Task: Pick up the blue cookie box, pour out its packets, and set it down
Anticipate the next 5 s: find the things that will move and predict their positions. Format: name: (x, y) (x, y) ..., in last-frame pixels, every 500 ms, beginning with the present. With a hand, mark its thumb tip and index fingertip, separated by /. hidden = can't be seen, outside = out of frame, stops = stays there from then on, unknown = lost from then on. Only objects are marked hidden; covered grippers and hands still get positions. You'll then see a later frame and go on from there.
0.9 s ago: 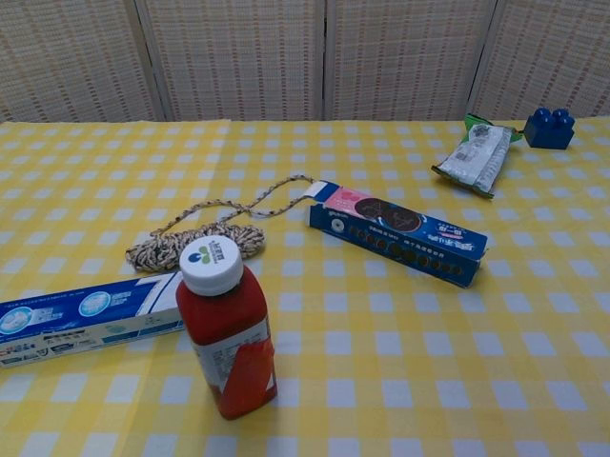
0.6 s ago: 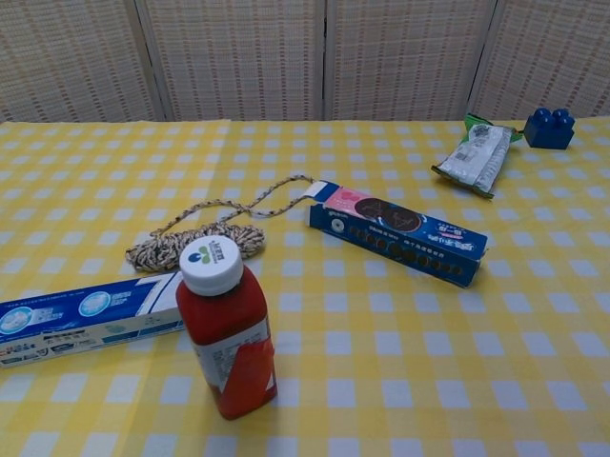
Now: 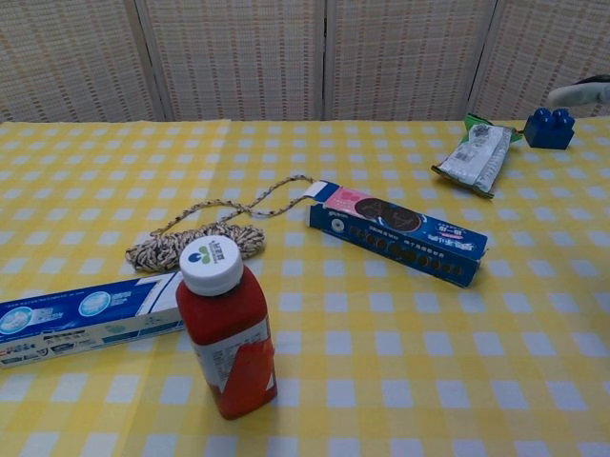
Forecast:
blue cookie box: (396, 233) (396, 233) (396, 233) (397, 227) (398, 222) (401, 221) (398, 166) (407, 72) (375, 93) (349, 187) (384, 248)
five-fingered robot hand: (608, 200)/(551, 97) (499, 233)/(445, 131) (432, 257)/(386, 162) (434, 252)/(404, 169) (453, 240)/(434, 198) (456, 237)/(442, 195) (447, 162)/(424, 109) (458, 65)/(437, 2) (436, 89)/(417, 22) (414, 185)/(394, 132) (473, 191)/(440, 100)

